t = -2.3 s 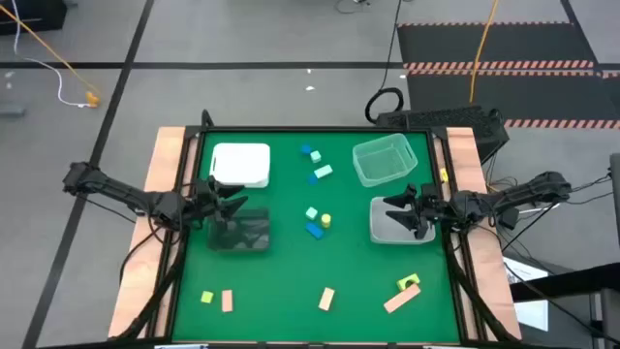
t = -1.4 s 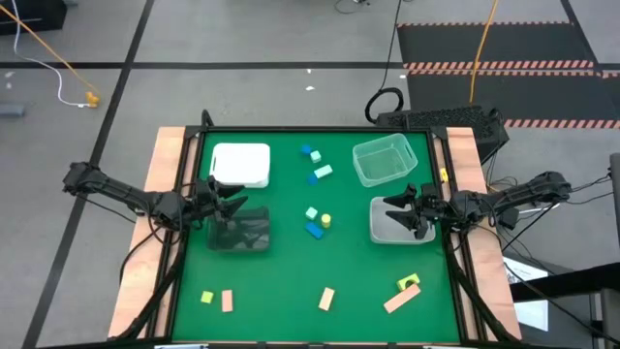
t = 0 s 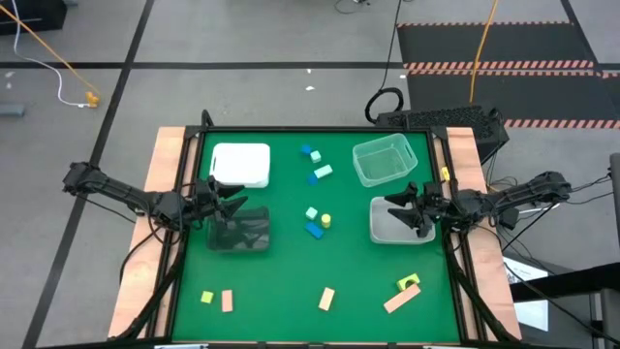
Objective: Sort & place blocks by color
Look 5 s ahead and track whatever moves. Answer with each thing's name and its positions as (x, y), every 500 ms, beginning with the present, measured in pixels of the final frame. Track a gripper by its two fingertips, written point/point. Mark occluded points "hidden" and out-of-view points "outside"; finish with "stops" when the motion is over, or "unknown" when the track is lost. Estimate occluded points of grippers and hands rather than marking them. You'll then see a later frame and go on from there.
robot's left gripper: (246, 188)/(248, 198) (246, 188)/(248, 199) (246, 188)/(248, 198) (245, 187)/(249, 200) (244, 184)/(248, 197) (231, 170)/(232, 181) (226, 164)/(223, 170) (246, 168)/(251, 177) (248, 164)/(253, 173) stops
robot's right gripper: (386, 214)/(384, 202) (389, 180)/(392, 168) (374, 153)/(382, 145) (354, 155)/(362, 146) (351, 160)/(357, 150) (343, 170)/(348, 157) (320, 184)/(327, 171) (322, 211)/(328, 197) (323, 231)/(325, 216) (319, 228)/(323, 213) (323, 223)/(326, 208)

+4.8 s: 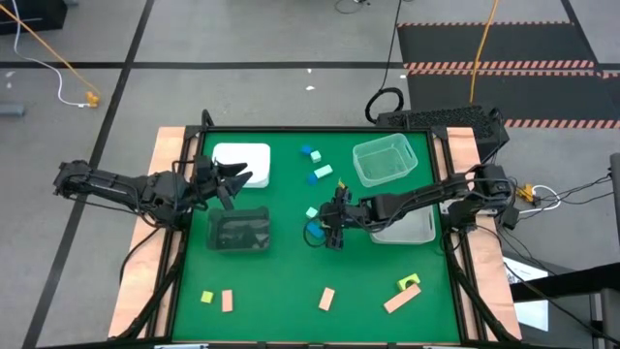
yellow cylinder block: (325, 220) (325, 218) (325, 212) (326, 201) (337, 172) (351, 142) hidden hidden (385, 169) (394, 173) (393, 173)
robot's left gripper: (248, 164)/(253, 173) (248, 164)/(253, 173) (248, 164)/(254, 175) (248, 167)/(255, 177) (249, 165)/(254, 175) (249, 164)/(254, 173) (262, 175)/(268, 184) stops
robot's right gripper: (319, 227)/(323, 212) (323, 220)/(329, 207) (321, 214)/(326, 206) (321, 208)/(323, 203) (334, 161)/(339, 156) (366, 135)/(372, 132) (381, 141)/(389, 138) (378, 144)/(391, 139) (344, 159)/(355, 151) (311, 203)/(317, 192) (308, 218)/(314, 206)

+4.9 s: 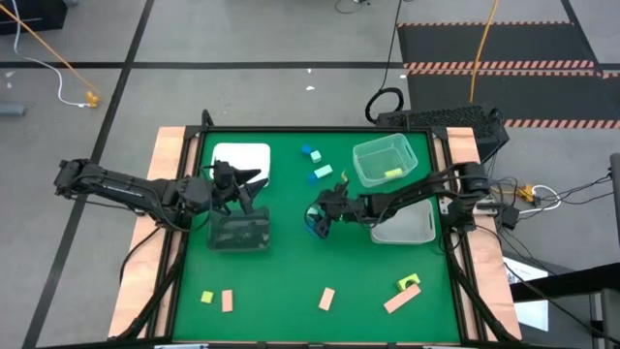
mint green cube: (311, 213) (310, 202) (309, 190) (308, 178) (311, 170) (310, 175) (309, 179) (309, 177) (309, 176) hidden hidden
robot's left gripper: (262, 170)/(268, 179) (262, 171)/(268, 179) (263, 172)/(269, 180) (269, 179)/(273, 181) (282, 179)/(286, 180) (293, 177)/(297, 175) (312, 179)/(317, 179) (314, 182)/(317, 181) (313, 179)/(316, 179) (305, 171)/(308, 170) (261, 163)/(267, 164)
robot's right gripper: (308, 215)/(314, 203) (309, 215)/(315, 206) (308, 213)/(312, 208) (307, 183)/(311, 176) (312, 173)/(315, 166) (310, 180)/(313, 173) (309, 185)/(312, 177) (311, 187)/(314, 178) (316, 194)/(320, 182) (332, 194)/(337, 181) (326, 181)/(335, 174)

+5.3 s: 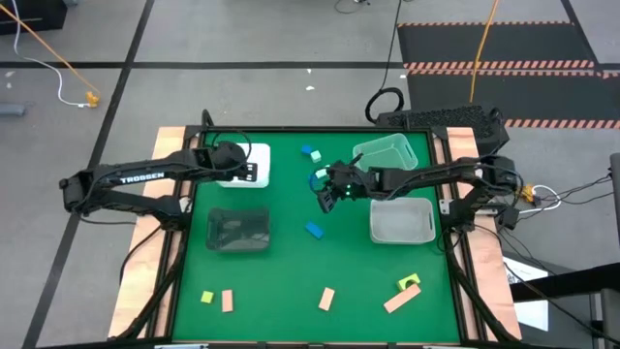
blue rectangular block: (314, 230) (314, 230) (314, 230) (314, 230) (314, 229) (314, 219) (313, 199) (311, 180) stops
robot's left gripper: (239, 168)/(247, 169) (233, 161)/(244, 163) (233, 157)/(248, 159) (238, 152)/(252, 156) (244, 161)/(258, 165) (257, 166)/(269, 170) (283, 165)/(290, 168) (291, 178)/(296, 181) (301, 180)/(305, 182) (304, 181)/(309, 183) (309, 180)/(310, 181)
robot's right gripper: (315, 192)/(323, 184) (308, 214)/(315, 205) (307, 228)/(313, 215) (306, 234)/(312, 220) (312, 234)/(317, 224) (313, 231)/(317, 225) (311, 199)/(314, 193) (307, 184)/(310, 177) stops

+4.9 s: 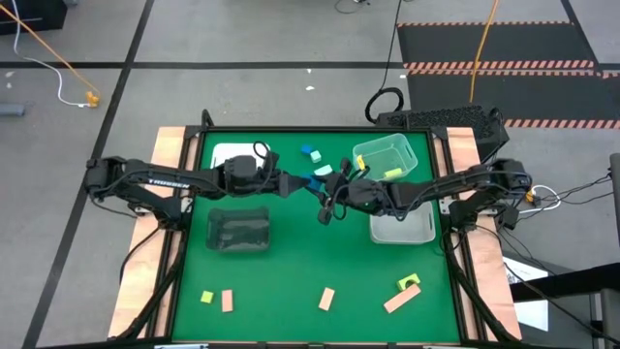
blue rectangular block: (312, 182) (312, 182) (307, 175) (280, 186) (249, 203) hidden hidden (243, 228) hidden (253, 240) (253, 240)
robot's left gripper: (309, 180)/(310, 181) (310, 179)/(310, 180) (305, 167)/(306, 168) (280, 180)/(282, 181) (245, 198)/(248, 199) (233, 202)/(237, 203) (243, 204)/(247, 205) (238, 222)/(242, 223) (239, 229)/(243, 230) (242, 222)/(250, 225) (259, 203)/(267, 207)
robot's right gripper: (306, 187)/(310, 180) (305, 191)/(311, 177) (327, 185)/(335, 174) (339, 176)/(348, 166) (336, 158)/(346, 150) (338, 162)/(347, 156) (333, 165)/(341, 157) (326, 166)/(332, 157) (322, 178)/(327, 167) (318, 178)/(323, 167) (323, 169)/(328, 157)

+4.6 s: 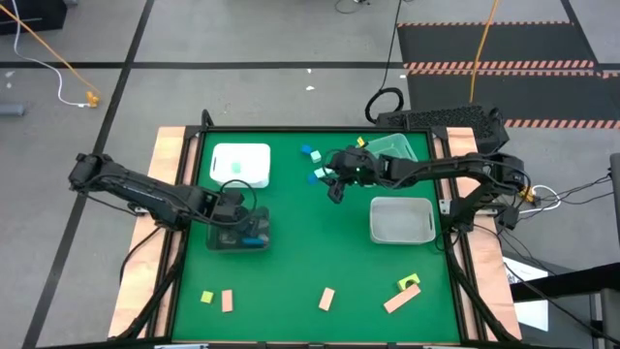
mint green rectangular block: (323, 172) (323, 172) (323, 172) (323, 172) (322, 169) (321, 169) (320, 167) (319, 165) (318, 164) (310, 165) (302, 172)
robot's left gripper: (242, 223)/(250, 226) (266, 196)/(272, 200) (272, 175)/(274, 181) (272, 174)/(274, 181) (272, 169)/(274, 176) (272, 169)/(274, 176) (272, 169)/(274, 176) (272, 169)/(274, 176) (272, 170)/(274, 176) (275, 178)/(279, 187) (285, 181)/(290, 190)
robot's right gripper: (320, 178)/(325, 167) (323, 171)/(326, 160) (326, 180)/(327, 169) (326, 173)/(327, 162) (327, 181)/(326, 171) (326, 180)/(326, 173) (318, 177)/(323, 168) (315, 172)/(323, 164) (319, 167)/(320, 165) (310, 165)/(311, 164) (302, 174)/(303, 171)

